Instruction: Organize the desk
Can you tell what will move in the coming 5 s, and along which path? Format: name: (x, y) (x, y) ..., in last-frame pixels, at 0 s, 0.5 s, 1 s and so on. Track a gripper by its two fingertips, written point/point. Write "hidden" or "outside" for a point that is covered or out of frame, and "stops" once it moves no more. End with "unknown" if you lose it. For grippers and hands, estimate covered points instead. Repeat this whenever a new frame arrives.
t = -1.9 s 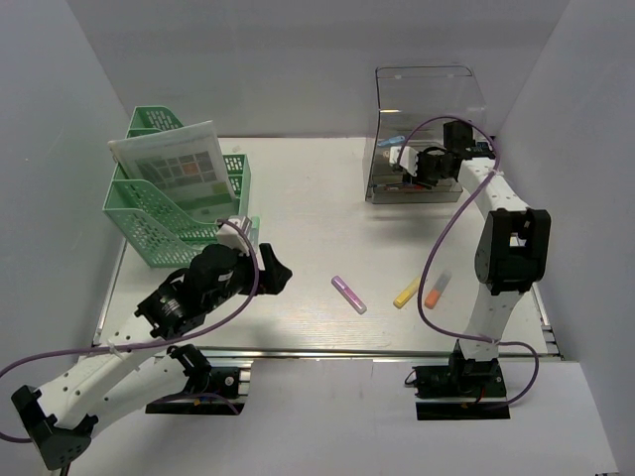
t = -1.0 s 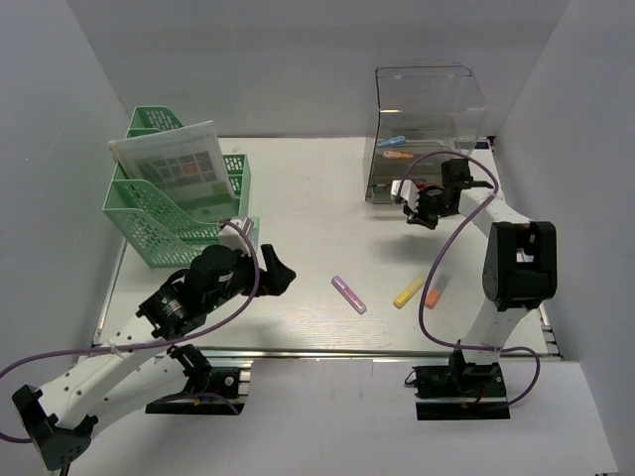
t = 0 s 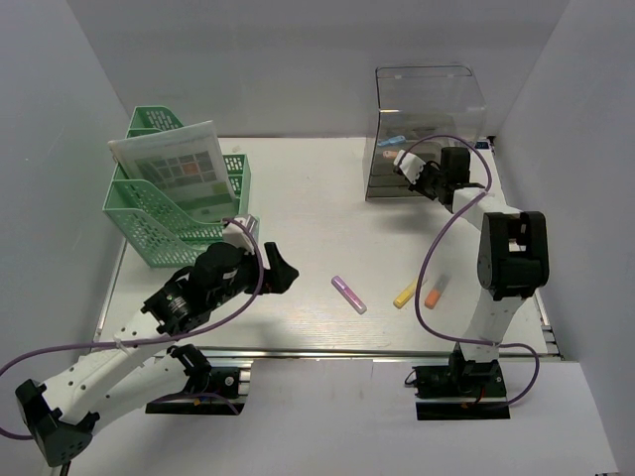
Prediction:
clear bottom drawer: (409, 173) (409, 173) (409, 173) (409, 173) (409, 173) (409, 172) (409, 170) (409, 177) (410, 190) stops
robot's left gripper: (269, 270)/(297, 271) (269, 273)/(297, 274) (270, 274)/(297, 274) (273, 275)/(301, 274) (279, 276)/(306, 274) (281, 275)/(308, 273) (281, 273)/(309, 271) (282, 271)/(309, 270) (280, 270)/(307, 268) (276, 273)/(304, 272) (279, 248)/(299, 250)
robot's right gripper: (418, 182)/(418, 182) (404, 204)/(419, 187) (408, 208)/(424, 203) (416, 207)/(420, 210) (417, 193)/(419, 198) (418, 183)/(419, 187) (418, 183)/(418, 185) (418, 191)/(418, 192) (418, 209)/(418, 210) (416, 203)/(421, 218) (424, 190)/(443, 187)

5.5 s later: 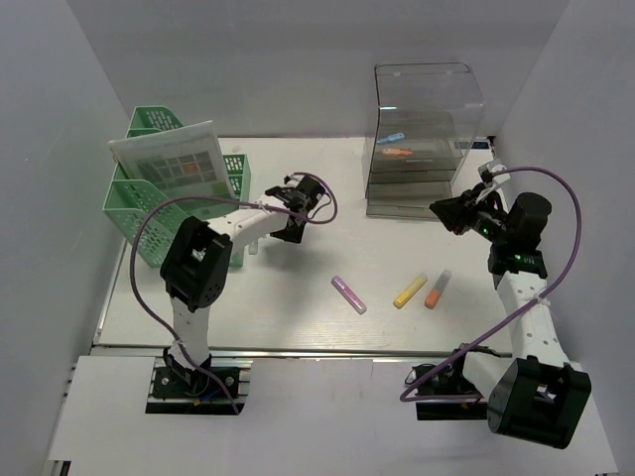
green highlighter: (254, 235) (254, 235) (256, 236) (280, 240) (328, 241) (367, 215) (392, 199) (400, 183) (395, 187) (389, 201) (389, 201)
robot's left gripper: (261, 232)/(283, 238) (245, 228)/(267, 231) (252, 233)/(270, 235) (276, 240)/(283, 241) (334, 236)/(339, 236) (391, 200)/(395, 205) (392, 194)/(395, 201) (403, 176)/(407, 183) (393, 181)/(402, 194) (397, 164)/(407, 174) (318, 217)/(336, 228)
robot's right gripper: (431, 204)/(434, 202) (430, 208)/(435, 205) (431, 209)/(435, 206) (432, 209)/(438, 206) (443, 205)/(443, 205) (464, 200)/(464, 200) (465, 201)/(465, 201) (465, 201)/(465, 201) (465, 202)/(465, 202) (439, 223)/(449, 213) (418, 257)/(421, 241)

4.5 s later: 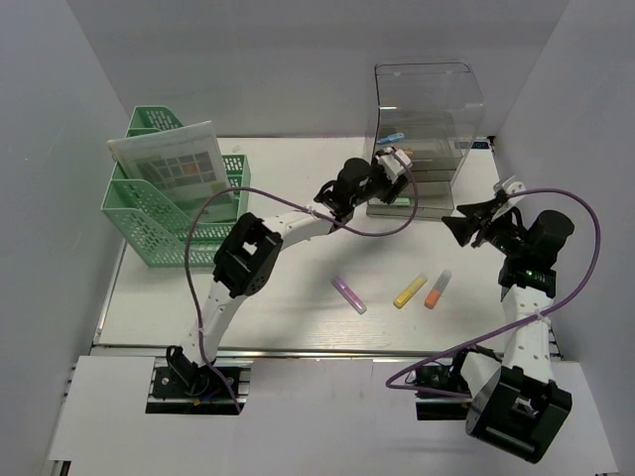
yellow highlighter: (410, 291) (410, 291) (410, 291) (409, 290) (403, 283) hidden hidden (403, 194) (404, 186) stops
robot's left gripper: (396, 168)/(408, 182) (330, 206)/(345, 214) (272, 256)/(296, 271) (271, 264)/(294, 280) (276, 274)/(298, 286) (283, 301)/(304, 299) (287, 302)/(310, 293) (307, 299)/(331, 289) (327, 302)/(355, 296) (342, 307)/(362, 300) (349, 302)/(360, 298)
robot's right gripper: (443, 216)/(456, 207) (421, 250)/(425, 236) (408, 293)/(403, 272) (411, 297)/(404, 280) (403, 287)/(403, 287) (402, 201)/(403, 195) (403, 182)/(406, 174) (406, 185)/(411, 173) (414, 183)/(414, 183) (425, 206)/(425, 206) (428, 216)/(428, 216)

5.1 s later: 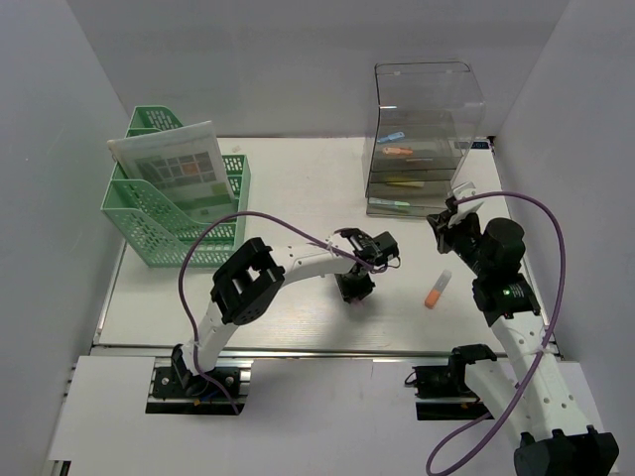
purple highlighter: (352, 292) hidden hidden (410, 185) hidden hidden (391, 190) stops
orange highlighter with clear cap: (438, 289) (438, 289) (438, 289) (438, 289) (438, 289) (438, 289) (438, 289) (438, 289) (438, 289) (438, 289) (427, 265)
robot's left gripper: (350, 300)/(357, 298) (363, 276)/(371, 278) (386, 220)/(389, 227) (397, 184)/(400, 191) (394, 174)/(403, 193) (383, 165)/(395, 179) (298, 198)/(326, 207) (260, 267)/(289, 278) (255, 256)/(284, 266) stops
robot's right gripper: (428, 216)/(428, 216) (438, 212)/(438, 212) (446, 210)/(446, 210) (450, 210)/(450, 210) (451, 209)/(451, 209) (451, 210)/(451, 210) (413, 239)/(437, 219) (434, 268)/(429, 247) (442, 308)/(429, 286) (442, 297)/(431, 278) (436, 279)/(435, 276)

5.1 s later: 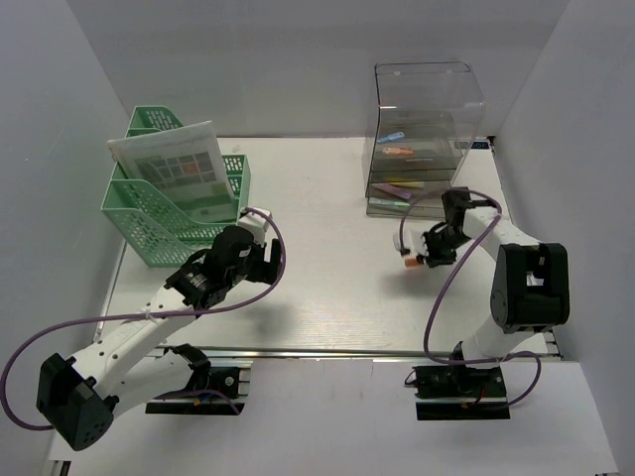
green highlighter: (389, 202) (389, 202) (389, 202) (389, 202) (389, 201) hidden hidden hidden (389, 183) stops
yellow highlighter: (405, 183) hidden hidden hidden (405, 182) hidden hidden hidden hidden hidden (405, 168)
purple highlighter: (391, 190) (391, 190) (391, 190) (391, 190) (391, 190) hidden hidden hidden hidden hidden (391, 174)
orange highlighter with clear cap: (425, 259) hidden hidden (408, 196) hidden hidden hidden hidden hidden hidden (409, 178)
clear bottom drawer: (410, 191) (410, 191) (410, 191) (410, 191) (410, 190) (409, 182) (408, 171) stops
robot's right gripper: (430, 266)/(428, 259) (415, 203)/(417, 196) (412, 188)/(415, 179) (411, 185)/(411, 185) (402, 215)/(402, 215) (413, 207)/(413, 207) (412, 194)/(412, 194) (411, 191)/(411, 191) (397, 202)/(414, 176) (395, 224)/(421, 208) unknown

